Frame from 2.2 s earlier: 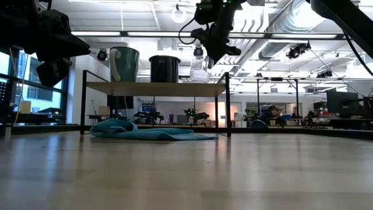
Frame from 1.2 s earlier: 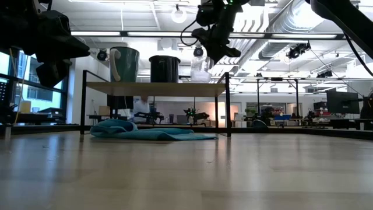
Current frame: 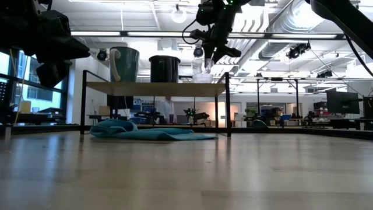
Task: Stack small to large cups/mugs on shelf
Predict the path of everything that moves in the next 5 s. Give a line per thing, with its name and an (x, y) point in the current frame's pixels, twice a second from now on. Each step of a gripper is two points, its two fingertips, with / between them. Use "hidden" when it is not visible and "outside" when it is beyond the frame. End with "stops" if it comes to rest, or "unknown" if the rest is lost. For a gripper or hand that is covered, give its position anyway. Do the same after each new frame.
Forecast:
robot's right gripper: (206, 68)/(208, 69) (208, 69)/(211, 70) (209, 69)/(209, 69) (209, 69)/(209, 69) (210, 70)/(211, 70) (215, 63)/(215, 63) (212, 63)/(212, 63) stops

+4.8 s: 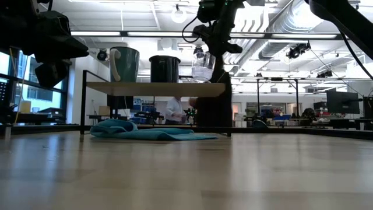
robot's right gripper: (210, 65)/(210, 65) (211, 66)/(211, 66) (210, 71)/(210, 71) (210, 70)/(210, 70) (209, 70)/(210, 71) (208, 70)/(210, 71) (207, 70)/(208, 70) (206, 69)/(207, 70) (205, 68)/(208, 70) stops

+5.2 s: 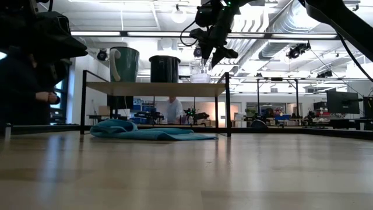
robot's left gripper: (88, 55)/(88, 53) (88, 55)/(88, 53) (88, 55)/(88, 53) (89, 54)/(88, 52) (89, 53)/(89, 51) (93, 35)/(92, 33) (94, 25)/(93, 23) (97, 28)/(96, 26) (102, 30)/(101, 28) (103, 30)/(103, 28) (107, 1)/outside
robot's right gripper: (202, 67)/(208, 70) (203, 63)/(209, 66) (206, 45)/(212, 49) (214, 22)/(219, 27) outside/(229, 0) outside outside outside outside (264, 4)/(263, 13) outside

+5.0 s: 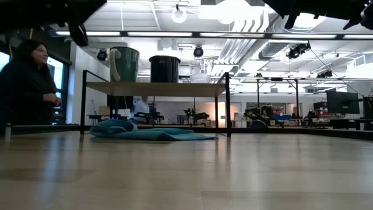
robot's left gripper: (106, 0)/outside (111, 15)/(110, 14) (96, 6)/(95, 5) (99, 9)/(98, 8) (93, 14)/(92, 13) (91, 26)/(90, 25) (94, 36)/(93, 35) stops

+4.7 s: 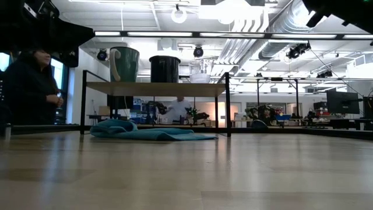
robot's left gripper: (95, 35)/(94, 34) (97, 37)/(96, 36) (97, 37)/(96, 36) (97, 37)/(96, 36) (97, 37)/(96, 36) (97, 37)/(96, 36) (97, 39)/(96, 38) (97, 43)/(96, 41) (97, 47)/(96, 46) stops
robot's right gripper: outside outside outside outside outside (303, 5)/(295, 15) (301, 33)/(293, 41) (299, 45)/(292, 52) stops

